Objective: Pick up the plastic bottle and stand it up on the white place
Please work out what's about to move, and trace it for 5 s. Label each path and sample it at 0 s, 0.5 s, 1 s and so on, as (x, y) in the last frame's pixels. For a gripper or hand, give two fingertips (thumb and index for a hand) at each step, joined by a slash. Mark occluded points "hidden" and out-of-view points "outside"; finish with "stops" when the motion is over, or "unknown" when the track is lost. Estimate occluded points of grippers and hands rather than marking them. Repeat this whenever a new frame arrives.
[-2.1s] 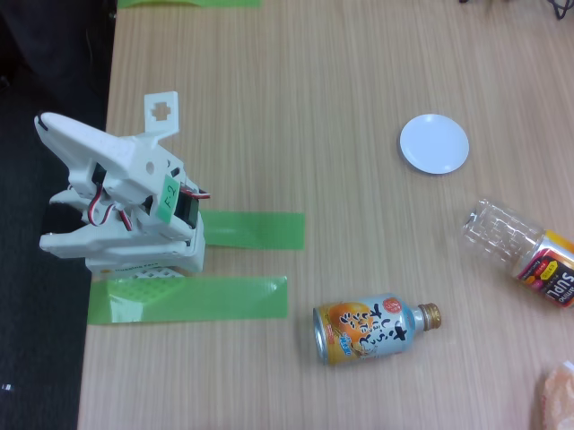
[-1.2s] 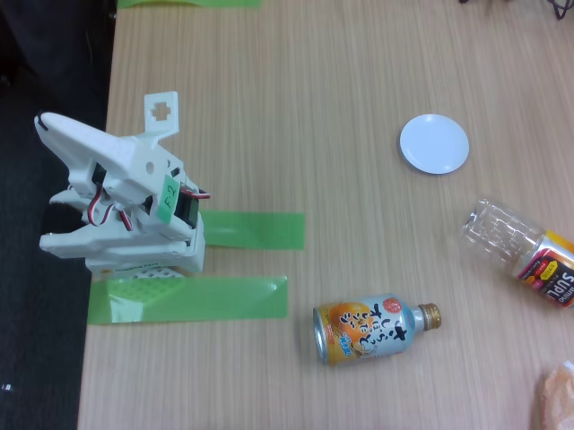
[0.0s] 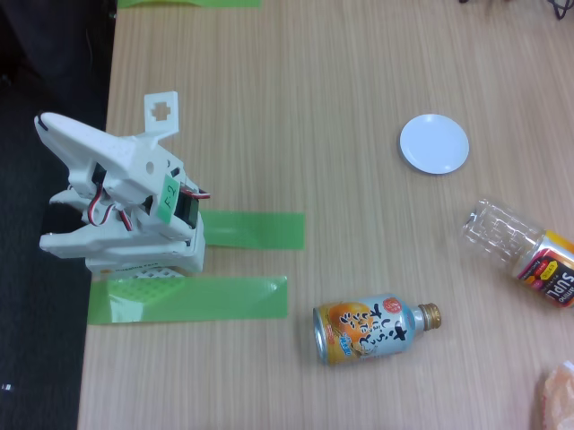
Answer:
clear plastic bottle with white cap: (543, 262) (543, 262) (543, 262) (543, 262) (487, 249) (400, 233) (390, 239) stops
small white plate: (434, 143) (434, 143) (434, 143) (434, 143) (434, 143) (432, 144) (429, 145) (405, 151) (396, 153) stops
human hand: outside outside outside outside (492, 225)/(470, 265) (399, 183)/(407, 229) (400, 134)/(418, 165) (387, 116)/(407, 142) outside outside outside

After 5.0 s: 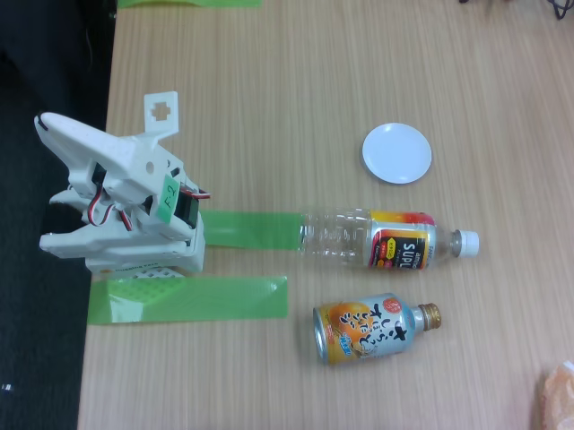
gripper: (41, 117)/(41, 117) (41, 117)/(41, 117) (41, 117)/(41, 117) (41, 117)/(41, 117) (41, 117)/(41, 117) (41, 117)/(41, 117) (41, 117)/(41, 117) (41, 117)/(41, 117) (121, 96)/(120, 96) (215, 91)/(214, 90) (224, 95)/(224, 95)

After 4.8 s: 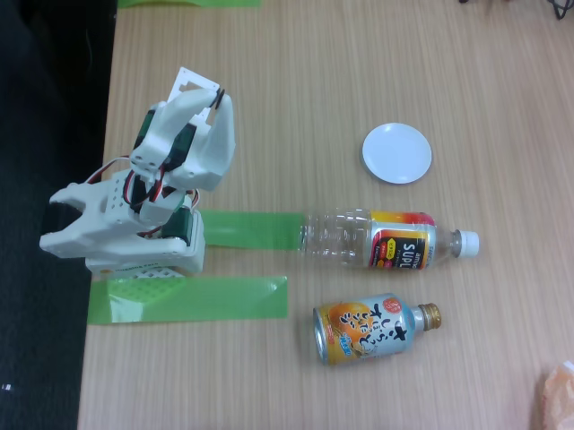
gripper: (218, 91)/(217, 91) (221, 93)/(220, 93) (286, 84)/(285, 84) (468, 121)/(468, 121) (546, 133)/(551, 100) (565, 171)/(570, 142) (533, 214)/(534, 190) (513, 226)/(509, 182) (488, 240)/(485, 196) (479, 251)/(476, 210) (475, 284)/(474, 242)

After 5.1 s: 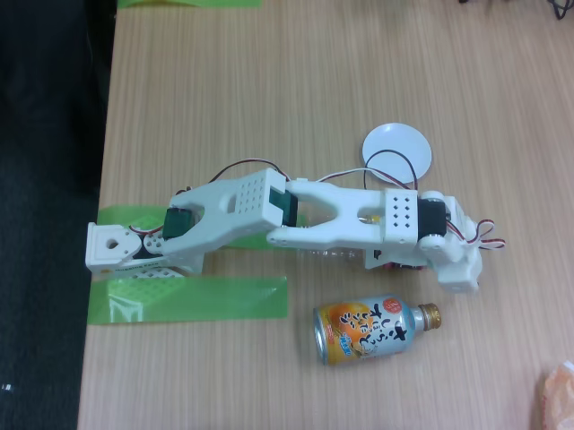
clear plastic bottle with white cap: (386, 239) (386, 239) (386, 239) (385, 231) (382, 212) (380, 192) stops
gripper: (475, 284)/(474, 242) (474, 271)/(472, 231) (471, 273)/(468, 233) (481, 270)/(478, 240) (471, 264)/(468, 235) (475, 263)/(471, 234) (526, 246)/(522, 214) (503, 243)/(508, 208) (467, 224)/(477, 189) (461, 219)/(483, 190) (423, 250)/(446, 225)

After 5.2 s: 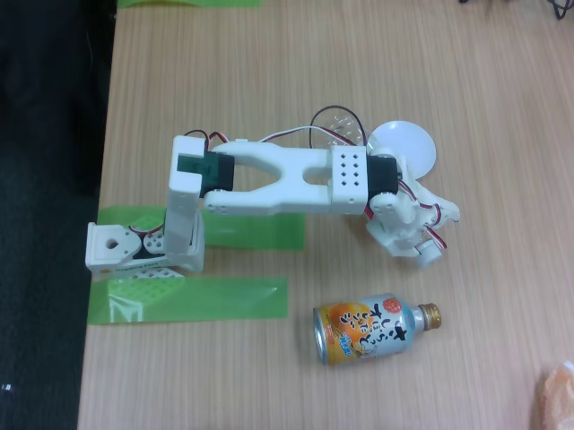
clear plastic bottle with white cap: (379, 188) (379, 188) (379, 188) (379, 188) (379, 188) (379, 188) (379, 188) (382, 186) (409, 174) (417, 126) (372, 71)
gripper: (422, 250)/(445, 226) (423, 254)/(446, 229) (419, 257)/(441, 234) (419, 258)/(441, 235) (417, 263)/(438, 241) (417, 264)/(433, 246) (417, 264)/(432, 248) (418, 263)/(430, 251) (457, 250)/(470, 235) (479, 194)/(490, 176) (436, 126)/(442, 105)

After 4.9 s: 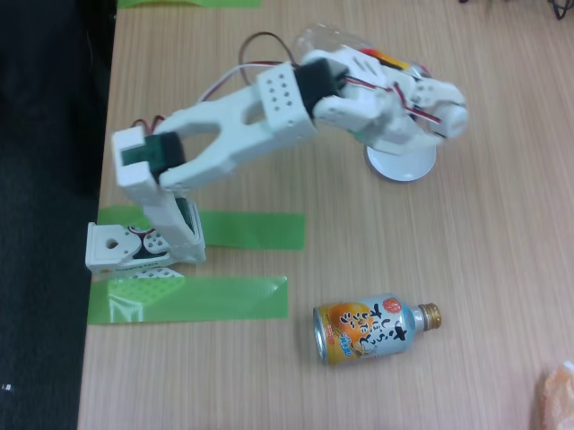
clear plastic bottle with white cap: (372, 75) (376, 58) (418, 80) (429, 85) (430, 94) (429, 99) (425, 108) stops
gripper: (448, 133)/(456, 112) (456, 105)/(460, 82) (496, 82)/(492, 59) (500, 70)/(492, 48) (493, 72)/(485, 50) (485, 75)/(476, 53) (472, 72)/(463, 51) (465, 53)/(454, 35) (459, 53)/(448, 37) stops

